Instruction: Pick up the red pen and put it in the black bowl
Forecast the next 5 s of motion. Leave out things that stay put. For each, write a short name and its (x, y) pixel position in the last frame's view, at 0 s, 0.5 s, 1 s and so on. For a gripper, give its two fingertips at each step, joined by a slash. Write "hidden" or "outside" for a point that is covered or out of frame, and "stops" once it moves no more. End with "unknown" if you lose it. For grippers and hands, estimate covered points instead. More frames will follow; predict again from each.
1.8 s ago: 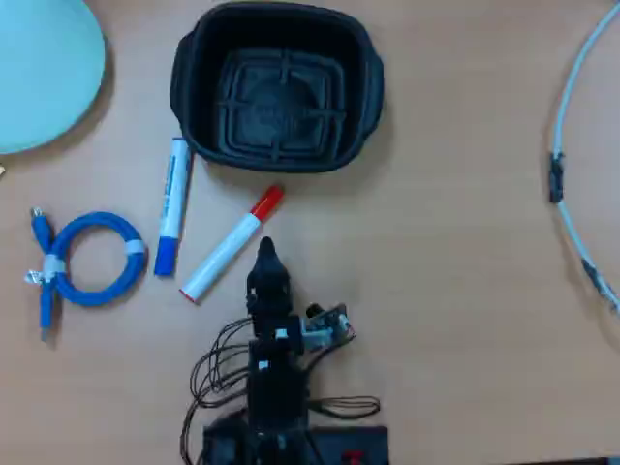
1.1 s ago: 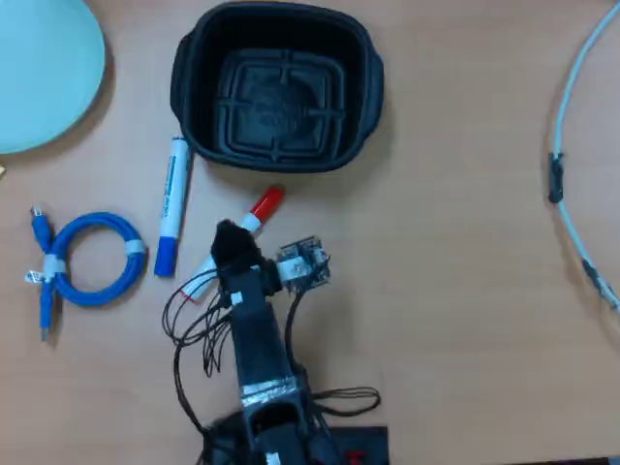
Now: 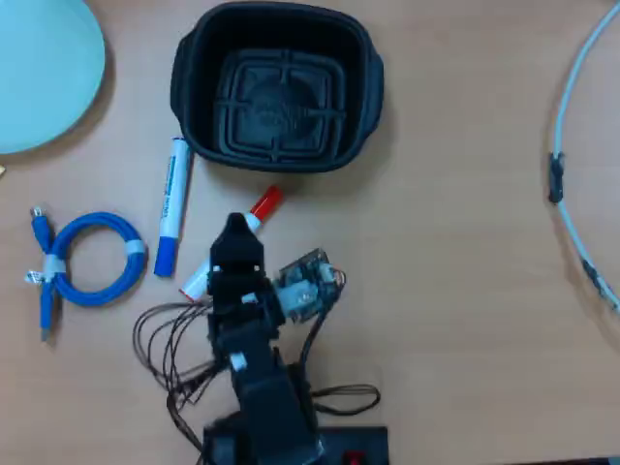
red-capped white marker: (232, 244) (232, 244) (232, 244) (232, 244) (232, 244) (232, 244) (233, 246) (234, 250) (234, 257) (229, 262) (223, 262)
black robot gripper: (236, 219)/(236, 214) (185, 213)/(181, 205) (195, 234)/(183, 212) (214, 253)/(205, 220) (219, 257)/(211, 221) (224, 262)/(217, 222) (226, 264)/(220, 227) (224, 263)/(220, 238) (222, 265)/(219, 249) (217, 270)/(214, 254) (214, 270)/(211, 253)

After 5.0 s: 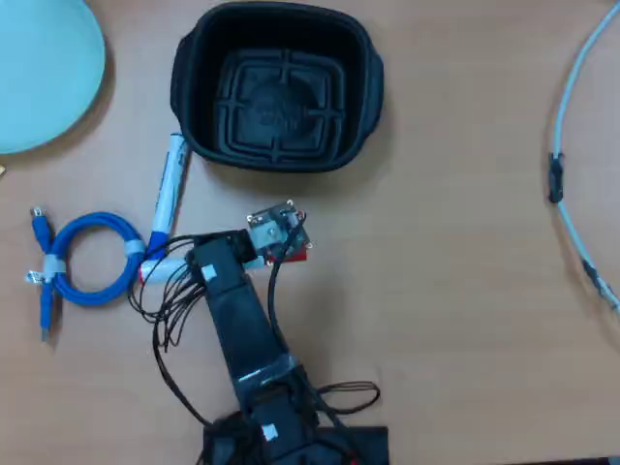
red-capped white marker: (223, 262) (210, 227) (194, 187) (202, 191) (210, 195) (208, 168) (210, 134) (232, 108) (241, 111) (250, 111) (258, 113)
black robot gripper: (214, 270)/(211, 253) (206, 234)/(201, 217) (194, 190)/(188, 172) (201, 196)/(195, 179) (208, 203)/(203, 186) (208, 171)/(204, 153) (212, 132)/(210, 113) (234, 113)/(234, 95) (243, 119)/(244, 101) (252, 120)/(255, 103) (258, 121)/(262, 104)

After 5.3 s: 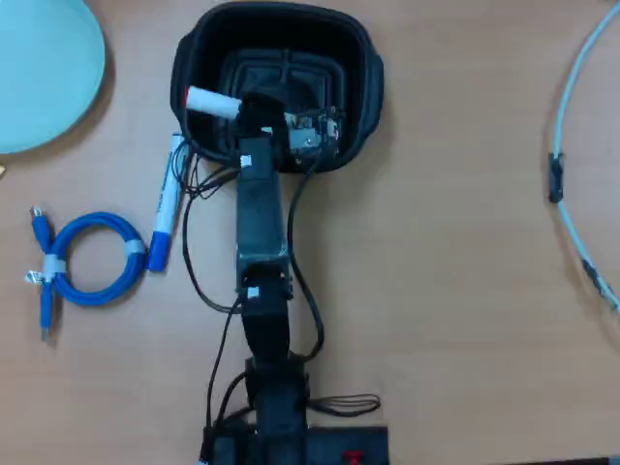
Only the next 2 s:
red-capped white marker: (261, 114) (282, 91) (291, 82) stops
black robot gripper: (259, 122)/(263, 105) (259, 122)/(265, 83) (254, 138)/(259, 98) (252, 194)/(253, 169) (263, 258)/(263, 246)

